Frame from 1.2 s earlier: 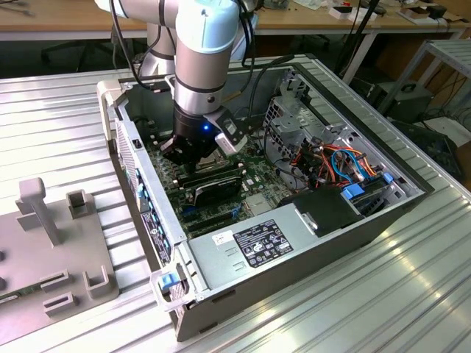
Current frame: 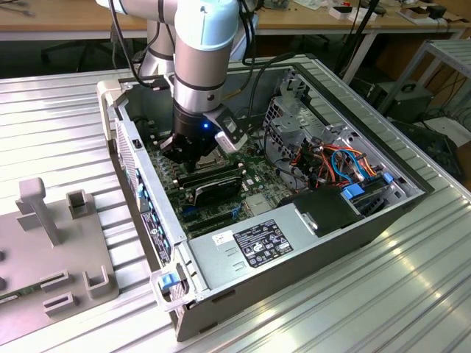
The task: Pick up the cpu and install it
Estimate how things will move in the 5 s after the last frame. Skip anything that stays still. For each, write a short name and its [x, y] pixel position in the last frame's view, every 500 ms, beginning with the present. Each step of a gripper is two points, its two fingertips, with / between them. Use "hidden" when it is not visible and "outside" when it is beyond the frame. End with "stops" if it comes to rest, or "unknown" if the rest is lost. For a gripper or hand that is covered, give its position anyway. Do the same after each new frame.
gripper: [190, 169]/[190, 169] [190, 169]/[190, 169] [190, 169]/[190, 169] [190, 169]/[189, 169] [190, 169]/[189, 170] [190, 169]/[189, 169] [190, 163]/[190, 163] [191, 156]/[191, 156] [191, 153]/[191, 153] [195, 152]/[195, 152] [204, 150]/[204, 150]

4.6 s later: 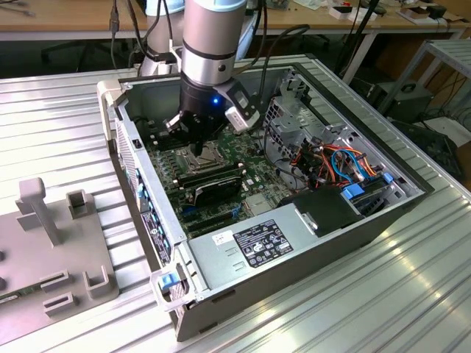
gripper: [197, 152]/[197, 152] [206, 150]/[206, 150] [211, 149]/[211, 149] [212, 151]/[211, 151] [212, 154]/[212, 154] [212, 156]/[212, 157] [210, 160]/[209, 161] [204, 164]/[204, 164] [198, 167]/[197, 167] [196, 168]/[195, 168] [194, 169]/[194, 169]

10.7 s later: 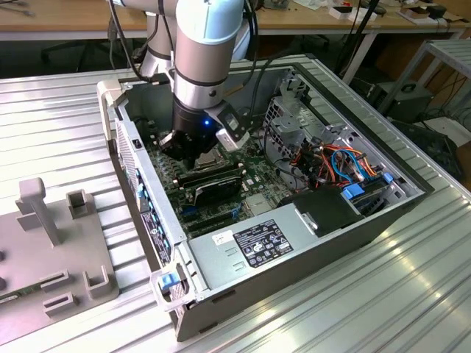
gripper: [190, 166]/[189, 166] [190, 164]/[189, 165] [191, 164]/[191, 164] [195, 163]/[194, 163] [199, 162]/[199, 162] [206, 160]/[206, 160] [211, 157]/[211, 157] [209, 153]/[209, 153] [207, 150]/[207, 150] [207, 148]/[207, 148] [208, 145]/[208, 145]

